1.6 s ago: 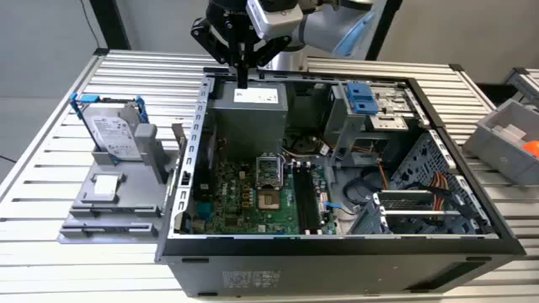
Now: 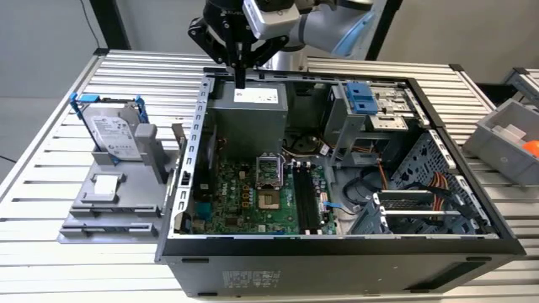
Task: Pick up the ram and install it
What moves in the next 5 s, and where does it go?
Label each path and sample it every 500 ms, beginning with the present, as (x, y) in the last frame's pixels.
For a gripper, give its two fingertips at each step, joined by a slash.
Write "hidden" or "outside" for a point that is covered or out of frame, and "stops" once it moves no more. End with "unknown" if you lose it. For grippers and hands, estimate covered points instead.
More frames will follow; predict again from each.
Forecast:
gripper: (242, 85)/(242, 85) (236, 84)/(236, 84) (230, 84)/(230, 84) (223, 84)/(223, 84) (217, 84)/(217, 84) (211, 83)/(211, 83) (206, 83)/(206, 83) (201, 83)/(201, 83) (197, 83)/(197, 83) (194, 83)/(194, 83) (191, 83)/(191, 83)

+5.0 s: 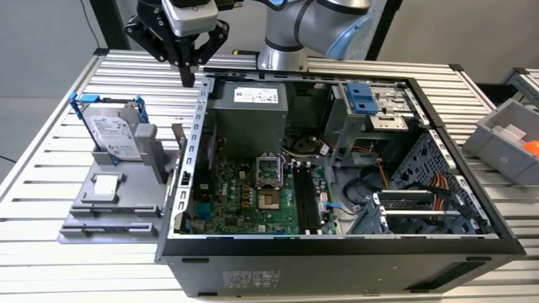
gripper: (191, 83)/(191, 83) (188, 83)/(188, 83) (185, 83)/(185, 83) (182, 83)/(182, 83) (179, 82)/(179, 82) (178, 82)/(178, 82) (175, 82)/(175, 82) (171, 82)/(171, 82) (168, 82)/(168, 82) stops

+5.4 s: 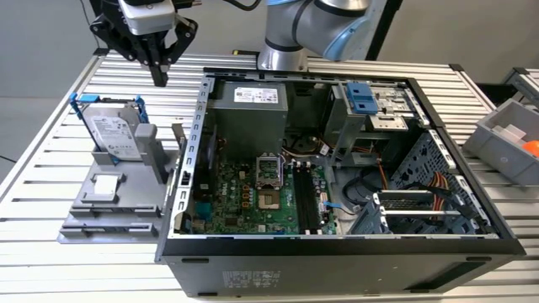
gripper: (163, 82)/(163, 82) (162, 82)/(162, 82) (160, 82)/(160, 82) (159, 82)/(159, 82) (157, 82)/(157, 82) (156, 82)/(156, 82) (155, 82)/(155, 82) (151, 82)/(151, 82) (147, 82)/(147, 82) (144, 81)/(144, 81) (142, 81)/(142, 81)

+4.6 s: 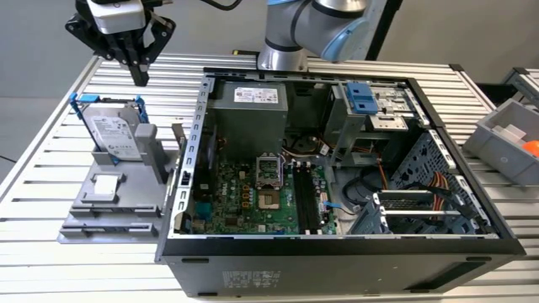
gripper: (144, 81)/(144, 81) (141, 81)/(141, 81) (139, 81)/(139, 81) (134, 81)/(134, 81) (127, 81)/(127, 81) (122, 81)/(122, 81) (118, 81)/(118, 81) (114, 80)/(114, 80) (111, 80)/(111, 80) (107, 80)/(107, 80) (103, 80)/(103, 80)

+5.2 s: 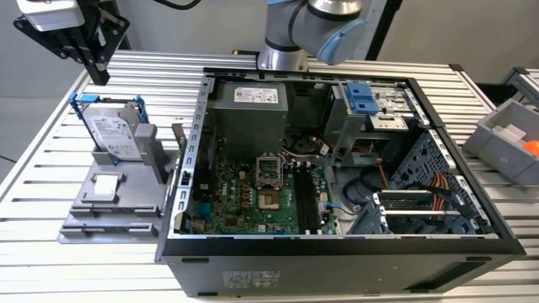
gripper: (103, 80)/(103, 80) (103, 80)/(103, 80) (103, 80)/(103, 80) (101, 82)/(101, 82) (97, 85)/(97, 85) (96, 86)/(96, 86) (94, 86)/(94, 86) (94, 86)/(94, 86) (93, 86)/(93, 86) (90, 88)/(90, 88) (88, 91)/(88, 91)

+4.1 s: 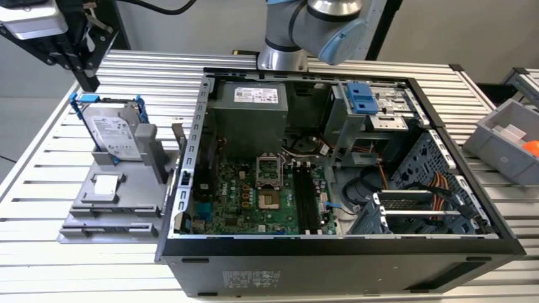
gripper: (93, 86)/(93, 86) (90, 89)/(90, 89) (87, 91)/(87, 91) (86, 94)/(86, 94) (84, 97)/(84, 97) (82, 100)/(82, 100) (80, 103)/(80, 103) (80, 103)/(80, 103) (79, 105)/(79, 105) (77, 109)/(77, 109) (74, 113)/(74, 113)

